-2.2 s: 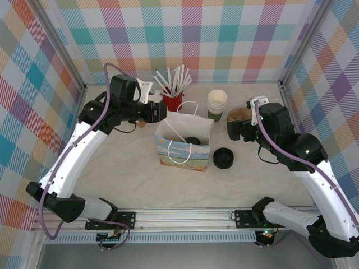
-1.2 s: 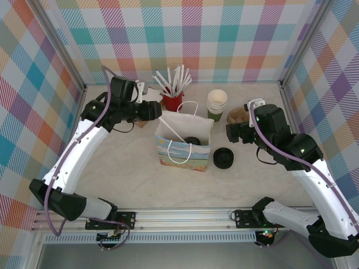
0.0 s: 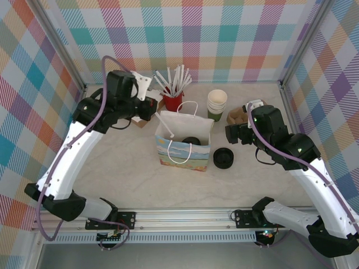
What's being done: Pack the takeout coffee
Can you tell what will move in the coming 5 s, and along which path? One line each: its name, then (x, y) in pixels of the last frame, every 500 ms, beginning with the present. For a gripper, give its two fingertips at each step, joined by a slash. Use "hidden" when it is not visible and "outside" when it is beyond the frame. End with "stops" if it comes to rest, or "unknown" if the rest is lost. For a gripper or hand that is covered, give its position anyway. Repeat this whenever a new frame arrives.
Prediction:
white wrapped straw: (163, 123) (165, 129) (165, 133) stops
robot's left gripper: (156, 104)/(156, 104) (162, 105)/(173, 109) (126, 97)/(141, 93) (121, 105)/(130, 99) (127, 110)/(133, 105) (124, 112)/(131, 106) (124, 112)/(131, 106) (124, 113)/(131, 108) (125, 110)/(130, 107) (128, 109)/(128, 109) (123, 87)/(123, 87)
robot's right gripper: (230, 127)/(255, 121) (230, 128)/(255, 122) (231, 129)/(256, 123) (229, 132)/(254, 126) (226, 132)/(250, 126) (226, 133)/(249, 126) (226, 133)/(249, 126) (225, 133)/(248, 126) (224, 133)/(247, 126) (224, 133)/(247, 126) (227, 131)/(251, 123)

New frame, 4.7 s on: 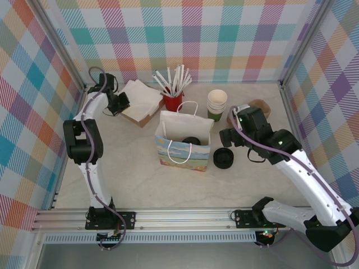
white paper napkin: (138, 99) (138, 94) (159, 86) (171, 96) (176, 92) (177, 100) (178, 108) (178, 116) (177, 121) (176, 124) (178, 126)
robot's left gripper: (127, 107)/(127, 107) (126, 77)/(126, 77) (149, 71)/(149, 71) (160, 77)/(160, 77) (162, 76)/(162, 77) (149, 87)/(155, 100) (136, 114)/(145, 121) (131, 114)/(142, 120) stops
robot's right gripper: (225, 133)/(248, 126) (224, 129)/(247, 119) (200, 117)/(213, 91) (174, 97)/(181, 71) (169, 90)/(170, 86) (182, 97)/(182, 97) (188, 108)/(188, 108) (177, 111)/(177, 111) (175, 117)/(175, 117) (180, 123)/(180, 123) (188, 126)/(188, 126)

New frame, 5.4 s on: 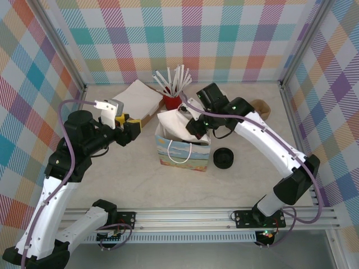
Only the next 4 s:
robot's left gripper: (130, 116)/(141, 121) (130, 116)/(141, 121) (129, 116)/(141, 121) (126, 115)/(140, 120) (99, 127)/(122, 121) (100, 144)/(122, 137) (103, 143)/(124, 137) (110, 140)/(131, 138) (117, 136)/(136, 136)
robot's right gripper: (188, 129)/(188, 129) (187, 137)/(187, 137) (183, 134)/(188, 129) (186, 127)/(200, 113) (236, 118)/(260, 113) (243, 143)/(264, 144) (236, 138)/(255, 138) (236, 131)/(255, 131) (237, 130)/(256, 130)

